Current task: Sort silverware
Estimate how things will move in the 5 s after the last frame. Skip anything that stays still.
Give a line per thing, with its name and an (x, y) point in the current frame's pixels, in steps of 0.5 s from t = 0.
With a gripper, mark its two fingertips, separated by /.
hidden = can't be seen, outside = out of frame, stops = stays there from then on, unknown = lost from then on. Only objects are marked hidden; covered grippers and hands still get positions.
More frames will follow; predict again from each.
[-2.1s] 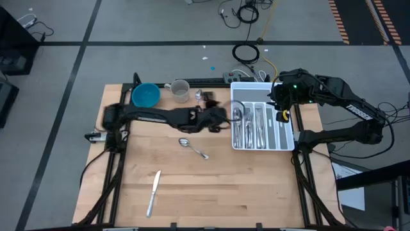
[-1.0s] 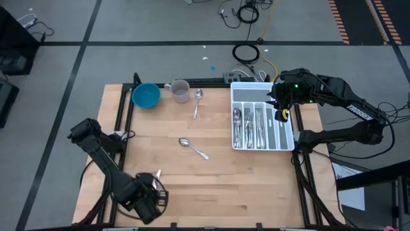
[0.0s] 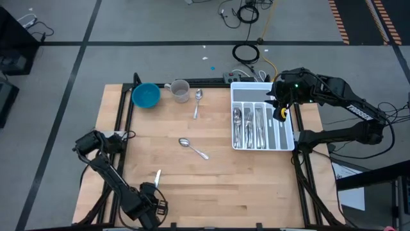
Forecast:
silver table knife: (154, 194) (156, 193) (164, 188) (173, 183) (177, 182) (177, 182) (177, 182) (177, 181) (177, 178) stops
robot's left gripper: (147, 204)/(153, 205) (150, 202)/(154, 204) (154, 199)/(156, 200) (169, 180)/(169, 180) (176, 178)/(180, 181) (177, 175)/(185, 179) (177, 171)/(184, 175) (180, 172)/(180, 173) (181, 166)/(181, 166) (182, 156)/(183, 156) (168, 151)/(168, 152)
robot's right gripper: (265, 101)/(266, 95) (265, 101)/(266, 95) (265, 101)/(266, 95) (265, 101)/(266, 95) (265, 104)/(266, 98) (265, 105)/(266, 99) (265, 106)/(265, 100) (266, 107)/(267, 101) (266, 107)/(267, 101) (258, 113)/(258, 107) (224, 146)/(221, 137)

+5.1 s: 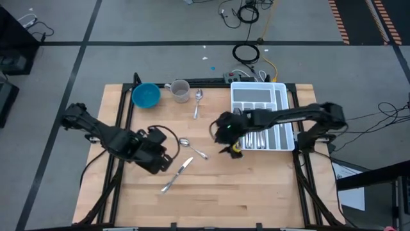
silver table knife: (177, 175) (177, 175) (177, 175) (177, 175) (178, 174) (179, 172) hidden (183, 172) (183, 174) (184, 173) (186, 172)
robot's left gripper: (166, 148)/(166, 149) (152, 148)/(152, 149) (145, 155)/(146, 156) (144, 157)/(145, 158) (141, 162)/(141, 163) (139, 165)/(139, 166) (140, 163)/(140, 164) stops
robot's right gripper: (220, 152)/(216, 142) (188, 169)/(183, 159) (178, 178)/(171, 169) (180, 176)/(176, 167) (183, 169)/(182, 169) (181, 168)/(181, 168) (179, 159)/(179, 159) (186, 165)/(185, 161) (172, 171)/(175, 161) (178, 176)/(181, 168) (186, 172)/(186, 172)

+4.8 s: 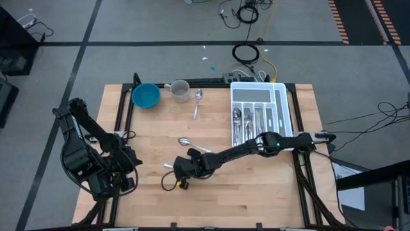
silver table knife: (185, 172) (189, 170) (197, 164) hidden hidden (268, 133) (264, 131) (259, 128) stops
robot's left gripper: (142, 161)/(142, 162) (142, 161)/(142, 162) (143, 160)/(143, 161) (144, 159)/(144, 160) (144, 159)/(144, 160) (149, 152)/(149, 153) (153, 142)/(153, 143) (154, 137)/(155, 138) (154, 136)/(155, 137) (154, 136)/(155, 137) (163, 133)/(163, 134)
robot's right gripper: (185, 172)/(186, 170) (187, 172)/(187, 172) (194, 160)/(194, 160) (219, 149)/(219, 149) (242, 137)/(242, 137) (274, 133)/(274, 133) (270, 127)/(270, 127) (262, 128)/(262, 128) (258, 132)/(258, 132) (257, 128)/(257, 128) (250, 123)/(249, 120)

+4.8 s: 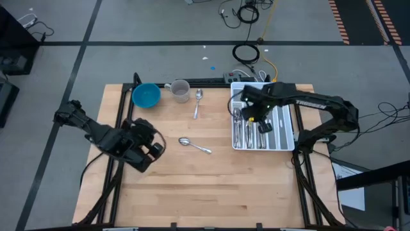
silver spoon: (195, 146) (195, 146) (195, 146) (195, 145) (197, 135) (210, 98) (218, 83) (216, 81) (201, 73) (193, 68) (194, 69)
robot's left gripper: (156, 130)/(156, 130) (182, 135)/(184, 140) (192, 139)/(190, 146) (192, 141)/(189, 147) (191, 140)/(191, 141) (213, 95)/(213, 95) (216, 86)/(217, 86) (215, 85)/(216, 85) (205, 75)/(206, 76) (198, 71)/(198, 71) (197, 73)/(197, 73)
robot's right gripper: (252, 120)/(252, 120) (254, 128)/(253, 118) (263, 128)/(262, 116) (265, 128)/(264, 117) (266, 128)/(266, 118) (265, 116)/(265, 105) (238, 84)/(242, 72) (215, 88)/(218, 76) (226, 91)/(230, 79) (224, 91)/(227, 78) (217, 92)/(220, 78)

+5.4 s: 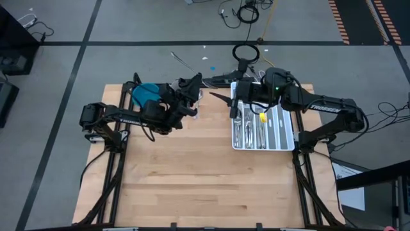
silver spoon: (194, 71) (197, 74) (200, 77) (211, 75) (235, 66) (254, 85) (248, 111) (229, 133) (220, 144) (217, 151) (215, 154)
robot's left gripper: (200, 74)/(200, 75) (201, 75)/(201, 75) (210, 83)/(208, 84) (221, 100)/(217, 101) (229, 124)/(226, 126) (219, 143)/(215, 144) (224, 122)/(221, 124) (224, 120)/(220, 121) (222, 122)/(218, 123) (223, 131)/(220, 131) (223, 131)/(221, 131)
robot's right gripper: (211, 90)/(214, 77) (212, 84)/(212, 83) (219, 80)/(219, 79) (232, 74)/(233, 74) (249, 72)/(249, 72) (279, 81)/(279, 81) (265, 99)/(265, 99) (242, 117)/(242, 117) (230, 121)/(230, 121) (231, 128)/(231, 128) (225, 132)/(225, 132)

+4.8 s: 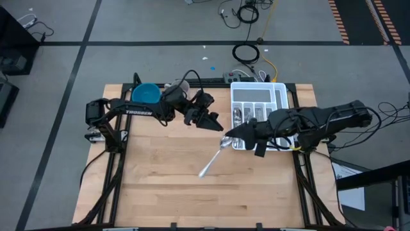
silver spoon: (216, 155) (214, 153) (212, 149) (212, 152) (214, 152) (215, 150) (224, 133) (234, 123) (237, 126) stops
robot's left gripper: (223, 131)/(220, 131) (222, 135)/(219, 135) (222, 138)/(219, 138) (223, 136)/(221, 136) (224, 137)/(223, 137) (225, 135)/(225, 135) (228, 124)/(228, 124) (231, 108)/(231, 108) (235, 115)/(236, 115) (234, 115)/(234, 115) (235, 120)/(235, 120)
robot's right gripper: (227, 132)/(227, 132) (224, 129)/(224, 129) (222, 126)/(222, 126) (222, 128)/(222, 128) (222, 128)/(222, 128) (223, 122)/(222, 121) (238, 98)/(237, 90) (262, 83)/(268, 72) (262, 87)/(267, 76) (262, 89)/(267, 78) (261, 90)/(267, 79)

